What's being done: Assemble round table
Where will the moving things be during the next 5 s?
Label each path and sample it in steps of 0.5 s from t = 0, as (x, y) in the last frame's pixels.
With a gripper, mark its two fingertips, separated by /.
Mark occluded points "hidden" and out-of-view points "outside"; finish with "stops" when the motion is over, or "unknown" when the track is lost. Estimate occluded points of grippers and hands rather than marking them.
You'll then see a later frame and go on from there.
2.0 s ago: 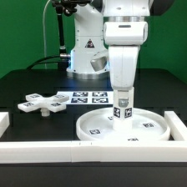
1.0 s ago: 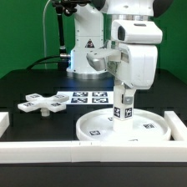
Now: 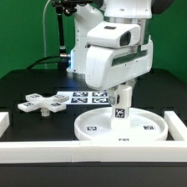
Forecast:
gripper: (116, 103)/(126, 98) (113, 102)/(130, 99) (114, 101)/(133, 100) (114, 100)/(133, 101) (116, 99)/(132, 102) (120, 98)/(129, 103) (120, 95)/(133, 102) (105, 78)/(125, 80) (105, 79)/(125, 81) (80, 71)/(106, 68) (77, 74)/(106, 70)

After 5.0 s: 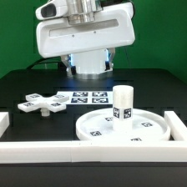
gripper: (77, 74)/(106, 70) (74, 79)/(101, 73) (74, 82)/(90, 76) (75, 83)/(82, 76) (56, 87)/(60, 79) (43, 90)/(49, 82) (35, 95)/(40, 87) (38, 97)/(43, 89) (39, 102)/(44, 93) (40, 104)/(45, 94) (40, 106)/(45, 96)

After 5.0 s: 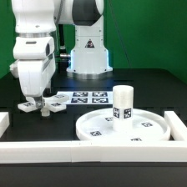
white cross-shaped table base: (44, 103) (44, 103) (44, 103) (43, 102) (53, 83) (72, 71) (95, 71) (106, 64) (114, 62) (118, 71) (122, 75)
gripper: (40, 106)/(45, 96) (41, 108)/(46, 98) (41, 108)/(45, 100) (41, 107)/(45, 99) (46, 89)/(53, 82) (77, 72)/(86, 66) (90, 75)/(100, 68) (102, 67)/(111, 61) (109, 66)/(118, 60) (114, 76)/(122, 70) (120, 78)/(127, 72)

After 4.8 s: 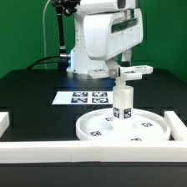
white cross-shaped table base: (120, 73) (124, 78) (123, 79) (123, 80) (123, 80) stops
gripper: (117, 76)/(125, 71) (120, 82)/(128, 76) (119, 84)/(127, 78) (119, 84)/(127, 78) (117, 84)/(129, 78) (113, 84)/(133, 79) (113, 83)/(134, 80) (114, 81)/(133, 81) (116, 81)/(130, 83) (119, 81)/(126, 84) (121, 80)/(126, 85)

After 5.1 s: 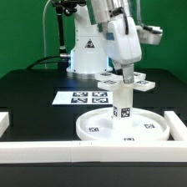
gripper: (122, 78)/(128, 83) (124, 66)/(135, 68) (122, 68)/(146, 66) (121, 68)/(152, 63) (120, 71)/(149, 62) (121, 72)/(145, 63) (127, 74)/(133, 65) (130, 74)/(126, 66) (128, 79)/(119, 70) (126, 84)/(118, 74) (125, 85)/(118, 77)

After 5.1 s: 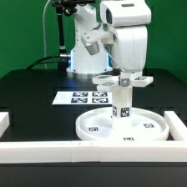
gripper: (124, 84)/(118, 78) (123, 84)/(119, 78) (114, 85)/(122, 77) (112, 84)/(126, 78) (108, 84)/(128, 79) (109, 83)/(130, 81) (112, 82)/(131, 82) (118, 81)/(129, 83) (123, 81)/(125, 84) (125, 80)/(122, 85) (128, 68)/(127, 72)

